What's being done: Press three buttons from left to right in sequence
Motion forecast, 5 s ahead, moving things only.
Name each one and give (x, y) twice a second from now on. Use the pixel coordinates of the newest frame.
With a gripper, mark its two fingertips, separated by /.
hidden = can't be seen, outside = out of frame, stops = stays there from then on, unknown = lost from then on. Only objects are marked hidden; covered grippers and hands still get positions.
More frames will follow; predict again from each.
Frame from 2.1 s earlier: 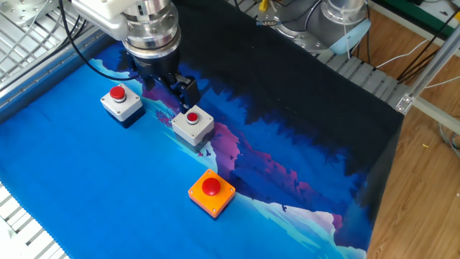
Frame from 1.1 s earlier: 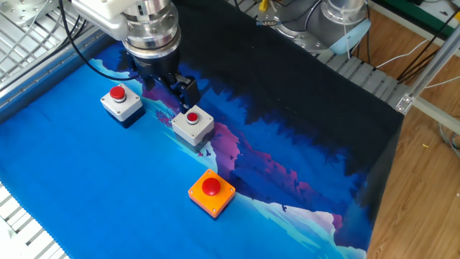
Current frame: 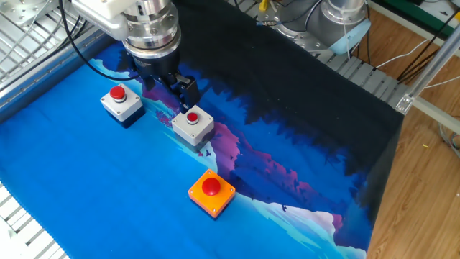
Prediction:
gripper: (184, 107)/(152, 86) (184, 107)/(152, 86) (157, 112)/(157, 112) (140, 127)/(140, 126) (137, 128)/(136, 128) stops

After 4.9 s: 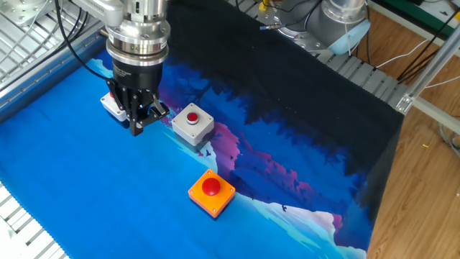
gripper: (135, 131)/(135, 130) (134, 131)/(134, 130) (133, 131)/(133, 130) (133, 131)/(132, 131) (132, 131)/(132, 131) (132, 131)/(132, 130) (150, 118)/(150, 118) (152, 116)/(152, 116) (161, 110)/(160, 110) (155, 113)/(154, 113) (141, 102)/(141, 102)

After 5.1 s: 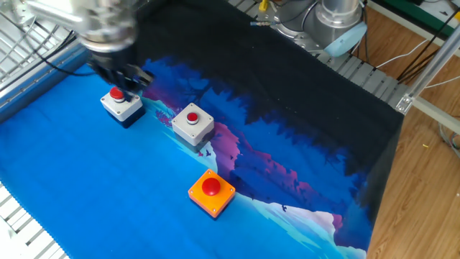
gripper: (133, 98)/(132, 98) (107, 92)/(107, 92) (106, 88)/(106, 88) (103, 84)/(103, 84) (105, 84)/(105, 84) (108, 89)/(108, 89) (113, 91)/(112, 90) (115, 92)/(115, 91) stops

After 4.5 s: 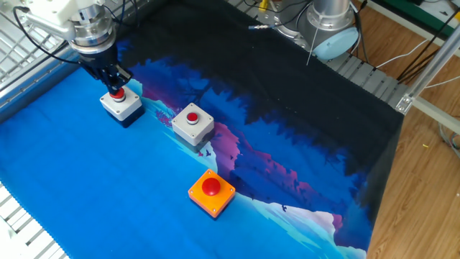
gripper: (115, 92)/(115, 92) (117, 94)/(116, 94) (116, 91)/(115, 91) (112, 82)/(111, 82) (109, 76)/(108, 76) (115, 74)/(114, 74) (139, 74)/(139, 74) (165, 75)/(165, 74) (180, 93)/(179, 92) (163, 87)/(163, 86) (164, 85)/(163, 85)

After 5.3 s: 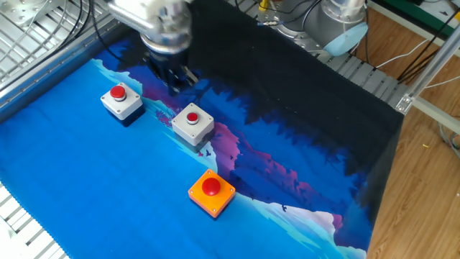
gripper: (174, 91)/(173, 91) (189, 110)/(189, 110) (191, 111)/(190, 111) (194, 112)/(193, 112) (189, 99)/(188, 99) (187, 91)/(186, 91) (191, 105)/(191, 104) (195, 111)/(193, 110) stops

